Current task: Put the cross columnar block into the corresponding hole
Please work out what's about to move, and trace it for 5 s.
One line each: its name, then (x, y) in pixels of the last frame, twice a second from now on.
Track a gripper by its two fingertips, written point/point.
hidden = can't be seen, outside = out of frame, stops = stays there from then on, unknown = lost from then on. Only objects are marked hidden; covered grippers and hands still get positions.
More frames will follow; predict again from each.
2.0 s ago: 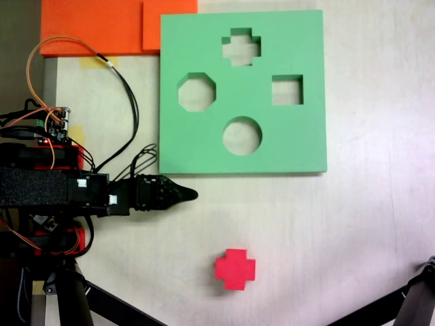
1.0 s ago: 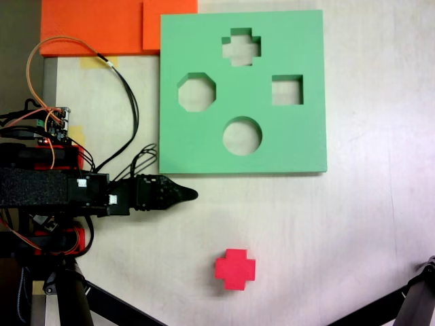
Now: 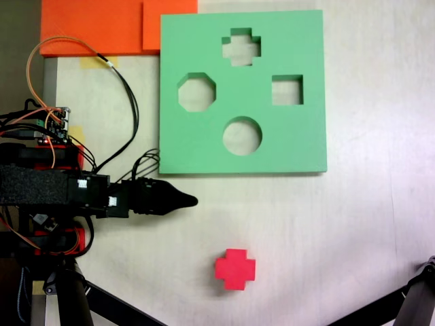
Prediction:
red cross-shaped block: (235, 270) (235, 270) (235, 270) (235, 270) (235, 270) (235, 268) (236, 264) (226, 238) (228, 119) (225, 63) (235, 37)
gripper: (193, 199)/(163, 198) (199, 230)/(178, 207) (227, 249)/(177, 202) (252, 282)/(199, 225) (258, 286)/(207, 231) (250, 281)/(208, 233) (232, 270)/(201, 234) (223, 244)/(189, 211) (232, 130)/(184, 118) (241, 63)/(195, 62) (248, 41)/(203, 43)

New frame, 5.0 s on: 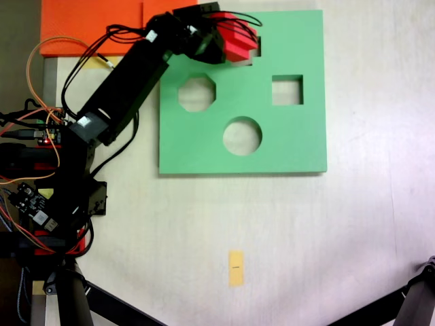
red cross-shaped block: (235, 37) (235, 40) (238, 41) (239, 39) (240, 41) (240, 41) (240, 41) (245, 41) (240, 39) stops
gripper: (248, 41)/(203, 43) (248, 44)/(204, 46) (249, 46)/(205, 48) (255, 44)/(211, 45) (257, 50)/(214, 48) (257, 48)/(214, 47) (256, 44)/(212, 44) (265, 46)/(221, 45) (256, 45)/(212, 44) (252, 44)/(208, 44) (253, 47)/(209, 47)

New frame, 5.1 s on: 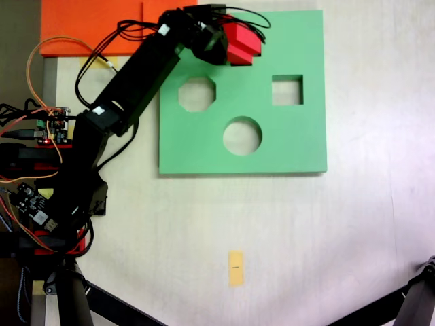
gripper: (253, 48)/(209, 48) (257, 49)/(213, 48) (270, 54)/(226, 51) (265, 48)/(220, 46) (257, 51)/(213, 49) (264, 44)/(220, 42) (264, 40)/(220, 40) (271, 43)/(227, 43) (270, 42)/(226, 42) (268, 44)/(223, 44) (266, 50)/(222, 50)

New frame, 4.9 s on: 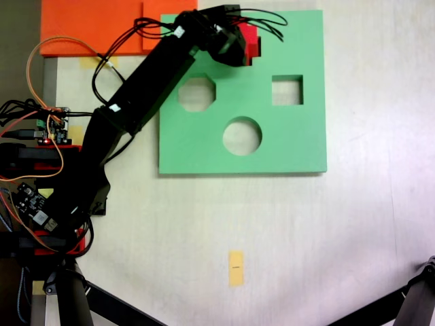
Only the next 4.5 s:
gripper: (266, 49)/(222, 49) (269, 54)/(223, 54) (286, 44)/(207, 50) (276, 104)/(217, 113) (293, 219)/(247, 203) (260, 202)/(240, 201) (201, 189)/(175, 192) (196, 194)/(168, 195) stops

